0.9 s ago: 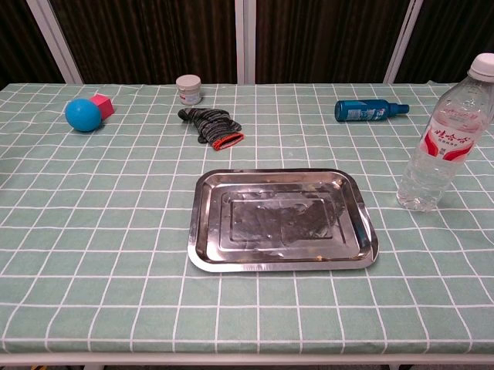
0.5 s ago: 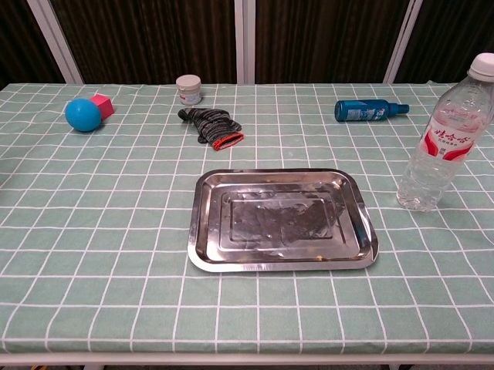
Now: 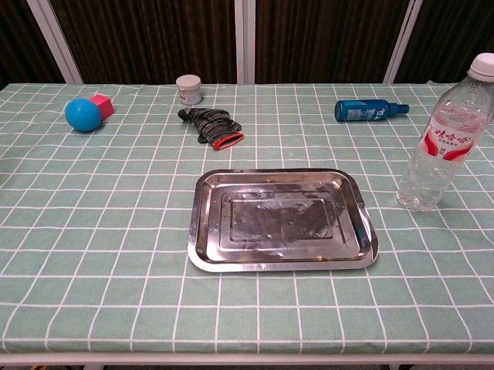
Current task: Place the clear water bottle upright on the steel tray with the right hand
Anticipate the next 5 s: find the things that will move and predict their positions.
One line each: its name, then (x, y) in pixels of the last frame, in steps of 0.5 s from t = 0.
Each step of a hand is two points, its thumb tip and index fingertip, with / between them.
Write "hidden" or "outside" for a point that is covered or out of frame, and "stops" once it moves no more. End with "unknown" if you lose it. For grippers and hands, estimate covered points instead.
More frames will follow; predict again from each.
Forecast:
clear water bottle: (446, 139) (445, 138) (443, 122) (446, 78) (445, 31) (443, 37) (414, 87) (367, 75) (449, 56) (356, 94) (297, 132)
right robot hand: outside outside (406, 141)/(414, 98) (405, 90)/(422, 66) (413, 59)/(434, 35) outside (373, 99)/(387, 80) (326, 87)/(343, 68) (407, 67)/(426, 46) (318, 111)/(331, 87) (262, 148)/(272, 124)

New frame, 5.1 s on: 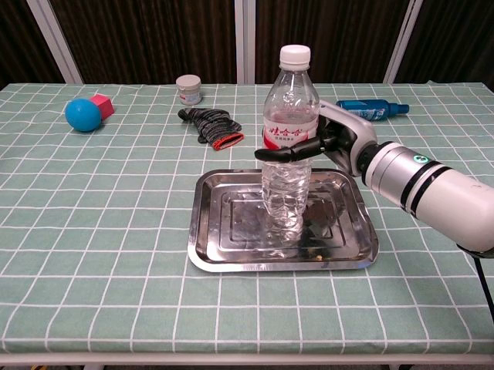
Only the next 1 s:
clear water bottle: (289, 140) (296, 154) (297, 157)
right robot hand: (255, 154)/(265, 130) (277, 179)/(267, 112) (428, 178)/(390, 91)

